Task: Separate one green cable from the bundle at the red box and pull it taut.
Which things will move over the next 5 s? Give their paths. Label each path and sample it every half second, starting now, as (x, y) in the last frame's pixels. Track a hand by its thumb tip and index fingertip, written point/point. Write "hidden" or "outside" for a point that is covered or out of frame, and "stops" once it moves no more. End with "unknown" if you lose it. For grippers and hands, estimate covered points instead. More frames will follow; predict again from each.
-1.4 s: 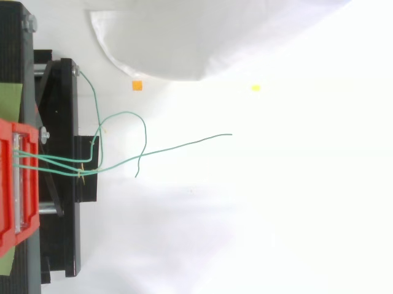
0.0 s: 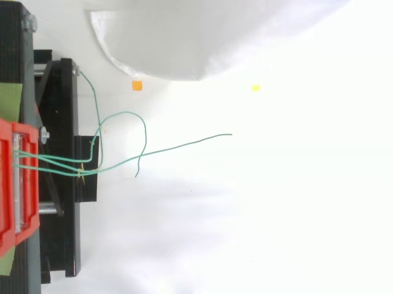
robot hand with glowing fingertips: outside outside outside outside (392, 77)/(363, 45) (379, 68)/(319, 38) (332, 81)/(272, 53) (286, 94)/(226, 68) (209, 106)/(173, 71) (149, 133)/(126, 96) (126, 166)/(103, 124)

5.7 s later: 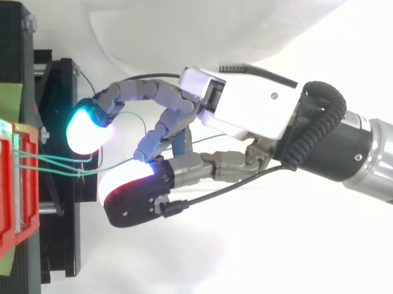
green cable with hooked loop: (98, 142) (98, 142) (101, 154) (103, 166) (110, 178) (120, 190) (123, 190) (125, 191) (128, 191) (133, 196) (138, 203)
green cable with L-shaped bend: (78, 140) (78, 140) (81, 147) (84, 154) (89, 163) (96, 174) (99, 175) (101, 177) (104, 176) (107, 182) (108, 190)
long, mostly straight green cable: (123, 159) (123, 159) (124, 169) (124, 179) (124, 189) (125, 199) (126, 202) (127, 206) (127, 210) (126, 191) (124, 164)
robot hand with glowing fingertips: (103, 193)/(82, 146) (94, 209)/(70, 153) (93, 225)/(69, 166) (93, 240)/(68, 179) (98, 250)/(77, 191) (107, 256)/(93, 203) (109, 249)/(98, 206) (110, 241)/(103, 209) (114, 242)/(109, 212) (116, 248)/(113, 219) (118, 250)/(116, 228)

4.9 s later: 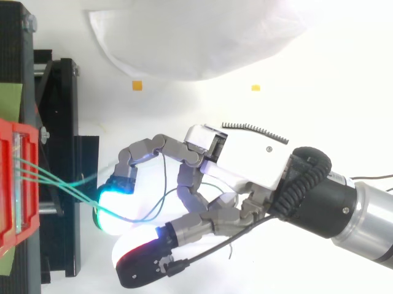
green cable with hooked loop: (137, 203) (141, 203) (141, 202) (145, 197) (153, 186) (146, 170) (134, 153) (133, 147) (132, 140) (127, 127) (123, 113)
green cable with L-shaped bend: (109, 189) (107, 191) (110, 186) (113, 180) (120, 172) (116, 162) (106, 150) (103, 144) (100, 136) (99, 124) (98, 113)
long, mostly straight green cable: (123, 162) (126, 170) (124, 160) (124, 158) (123, 160) (123, 156) (121, 147) (120, 144) (119, 138) (114, 121) (109, 104)
robot hand with glowing fingertips: (117, 252)/(115, 227) (122, 243)/(120, 232) (125, 228)/(123, 231) (130, 224)/(127, 227) (131, 218)/(134, 224) (133, 195)/(140, 217) (132, 173)/(140, 206) (117, 185)/(126, 199) (104, 189)/(115, 189) (99, 161)/(113, 167) (95, 134)/(111, 145)

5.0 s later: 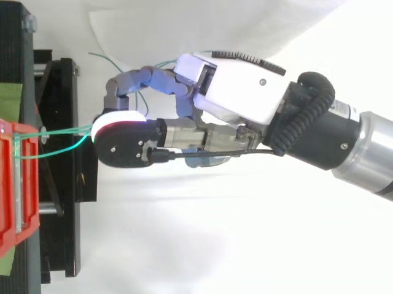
green cable with hooked loop: (123, 113) (117, 113) (116, 121) (113, 131) (110, 128) (107, 126) (108, 123) (115, 118) (119, 119) stops
green cable with L-shaped bend: (98, 113) (89, 112) (92, 120) (89, 129) (84, 130) (79, 131) (74, 132) (72, 135) (77, 139) (79, 140) (81, 139)
long, mostly straight green cable: (109, 104) (108, 109) (111, 122) (113, 132) (112, 125) (110, 119) (111, 117) (113, 122) stops
robot hand with glowing fingertips: (95, 134)/(111, 145) (74, 156)/(91, 150) (71, 164)/(89, 158) (78, 169)/(92, 167) (79, 165)/(90, 162) (80, 160)/(88, 157) (81, 156)/(89, 153) (82, 159)/(93, 152) (91, 173)/(97, 156) (101, 138)/(101, 154) (110, 124)/(113, 149)

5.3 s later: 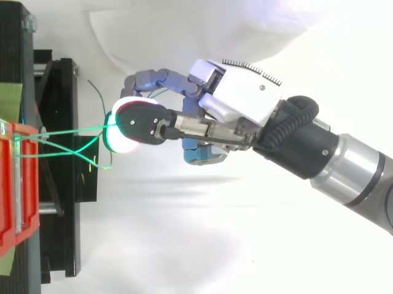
green cable with hooked loop: (120, 119) (121, 122) (121, 125) (122, 128) (119, 118) (81, 134) (88, 134) (95, 135) (95, 130) (97, 129) (99, 132)
green cable with L-shaped bend: (83, 138) (84, 139) (83, 139) (82, 140) (87, 140) (65, 145) (70, 144) (75, 143) (77, 148) (77, 148) (80, 146)
long, mostly straight green cable: (114, 122) (115, 127) (118, 132) (120, 138) (120, 136) (120, 142) (120, 141) (120, 141) (117, 140) (120, 142) (120, 142)
robot hand with glowing fingertips: (115, 116)/(121, 146) (121, 109)/(126, 146) (119, 120)/(128, 146) (117, 130)/(131, 147) (91, 116)/(113, 130) (87, 127)/(113, 131) (77, 151)/(100, 139) (68, 175)/(87, 148) (48, 219)/(58, 157) (56, 216)/(64, 151) (60, 213)/(69, 161)

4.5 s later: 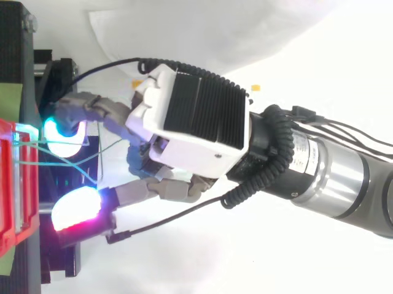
green cable with hooked loop: (97, 129) (99, 132) (114, 143) (120, 142) (126, 148) (132, 150) (132, 149) (133, 151) (137, 153) stops
green cable with L-shaped bend: (77, 148) (80, 146) (84, 149) (84, 154) (83, 159) (85, 160) (86, 160) (86, 161) (85, 160) (85, 155) (85, 153)
long, mostly straight green cable: (120, 142) (120, 142) (124, 166) (125, 167) (126, 174) (126, 177) (126, 179) (129, 186) (127, 167) (120, 133) (122, 145)
robot hand with glowing fingertips: (56, 216)/(64, 151) (60, 213)/(69, 161) (80, 216)/(91, 174) (94, 197)/(109, 176) (100, 191)/(114, 183) (106, 186)/(119, 185) (112, 194)/(124, 183) (113, 204)/(129, 183) (110, 203)/(133, 186) (114, 202)/(136, 186) (117, 212)/(142, 185)

